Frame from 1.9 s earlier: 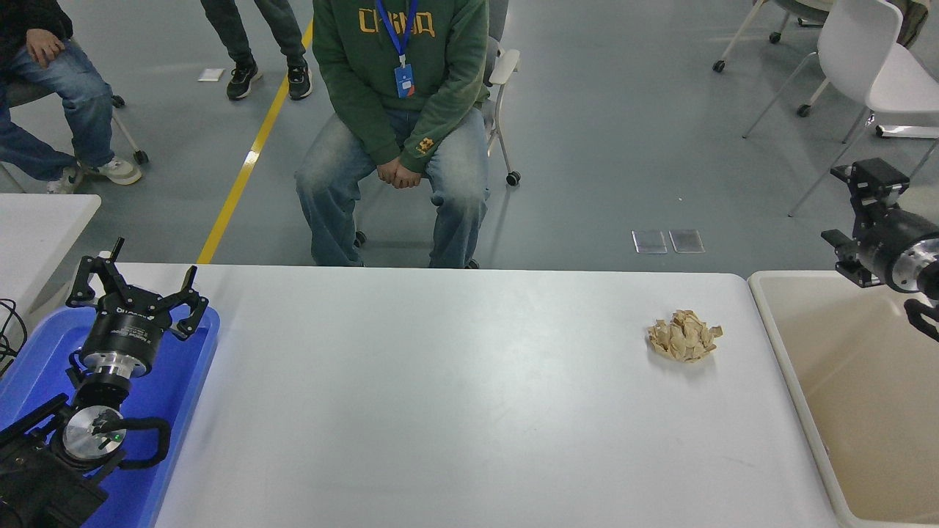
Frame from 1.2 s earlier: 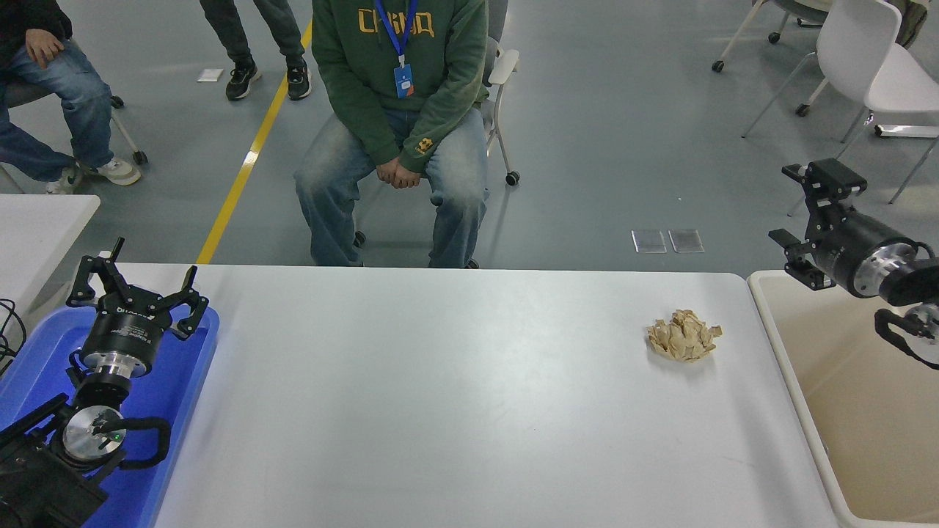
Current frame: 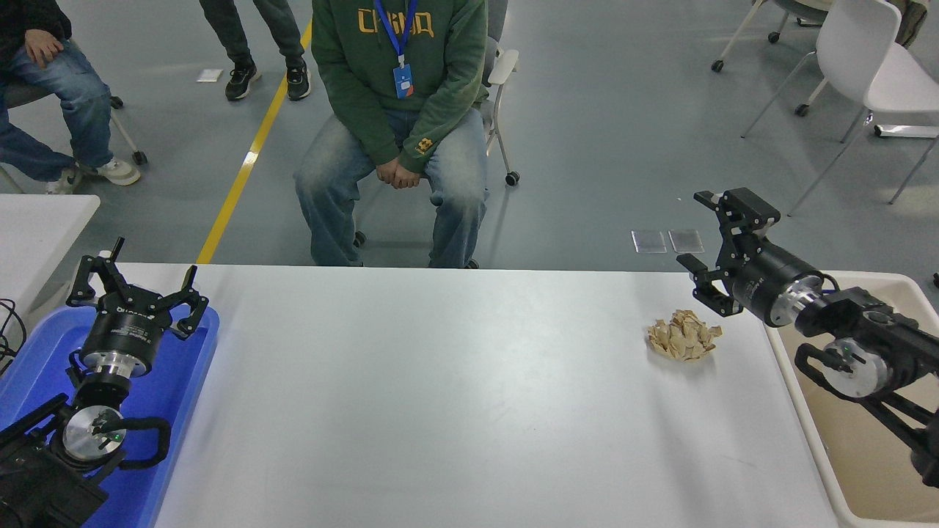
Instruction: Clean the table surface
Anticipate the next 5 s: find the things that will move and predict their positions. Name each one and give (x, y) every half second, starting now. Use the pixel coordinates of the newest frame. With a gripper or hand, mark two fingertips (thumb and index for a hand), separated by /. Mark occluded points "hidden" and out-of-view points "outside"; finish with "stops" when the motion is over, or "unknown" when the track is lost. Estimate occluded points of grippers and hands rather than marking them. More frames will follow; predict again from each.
robot's right gripper: (702, 187)/(683, 244) (684, 188)/(643, 241) (689, 204)/(639, 248) (667, 204)/(618, 251) (668, 211)/(624, 260) (668, 225)/(657, 279) (649, 269)/(683, 302) (627, 305)/(674, 322) (642, 307)/(692, 318) (659, 318)/(712, 328) (650, 332)/(700, 340)

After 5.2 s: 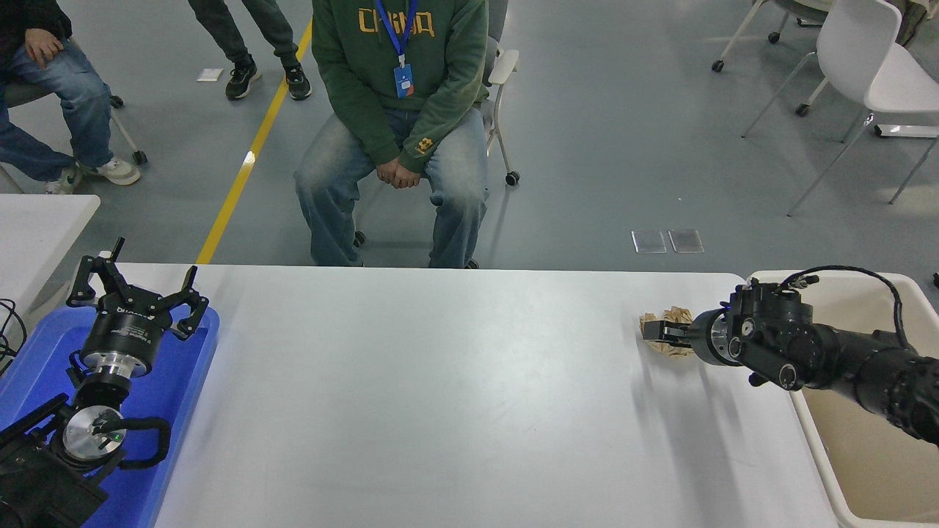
crumpled brown paper ball: (672, 331) (663, 316) (673, 308) (695, 305) (714, 304) (743, 285) (795, 257) (845, 231) (863, 211) (875, 201) (932, 200)
robot's right gripper: (645, 334)/(693, 342) (659, 337)/(669, 339) (668, 339)/(668, 339) (688, 336)/(688, 336) (705, 334)/(705, 334) (728, 318)/(728, 318) (781, 287)/(781, 287) (834, 257)/(834, 257) (852, 238)/(852, 238) (862, 229)/(862, 229) (934, 217)/(934, 217)

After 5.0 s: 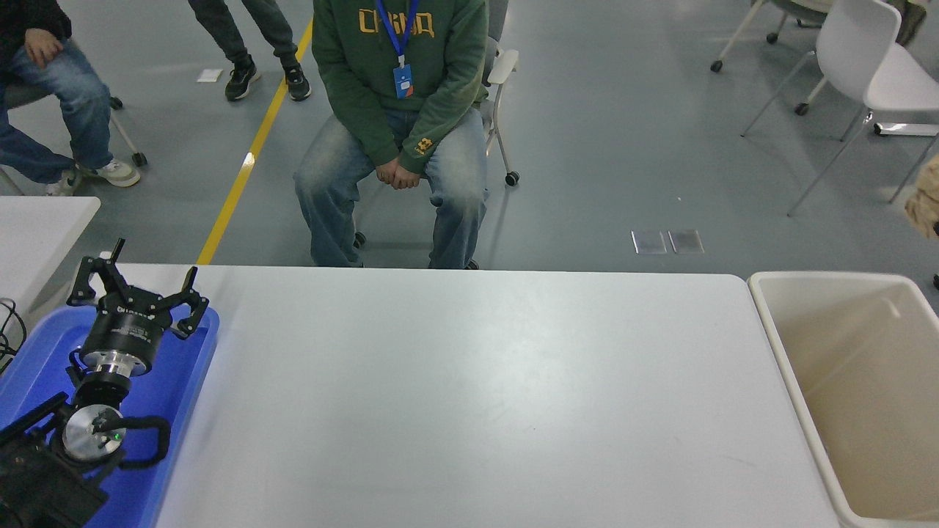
crumpled brown paper ball: (936, 199) (937, 228) (925, 255) (909, 280) (852, 323) hidden hidden hidden hidden hidden hidden
left hand: (398, 167)/(399, 182) (398, 167)/(399, 182) (398, 167)/(399, 182) (399, 163)/(400, 178) (396, 159)/(398, 176) (395, 165)/(396, 181) (424, 182)/(426, 197) (465, 197)/(467, 214) (504, 201)/(503, 218) (547, 197)/(536, 213) (575, 195)/(563, 210)
right hand: (395, 169)/(393, 185) (395, 169)/(393, 185) (396, 169)/(394, 185) (395, 163)/(395, 179) (393, 157)/(393, 173) (392, 164)/(391, 179) (420, 180)/(417, 195) (463, 193)/(459, 209) (522, 198)/(518, 211) (643, 212)/(642, 222) (810, 301)/(820, 332)
bystander's hand: (63, 47)/(54, 59) (63, 47)/(54, 59) (63, 47)/(54, 59) (63, 47)/(54, 59) (63, 47)/(54, 59) (63, 47)/(54, 59) (69, 44)/(77, 58) stops
robot's right gripper: (937, 217)/(937, 217) outside (904, 272)/(904, 272) (873, 303)/(873, 303) (851, 292)/(892, 336) (854, 287)/(892, 332) (855, 280)/(887, 327) (846, 246)/(859, 299) (793, 198)/(779, 253) (752, 192)/(716, 244) (693, 214)/(652, 262)

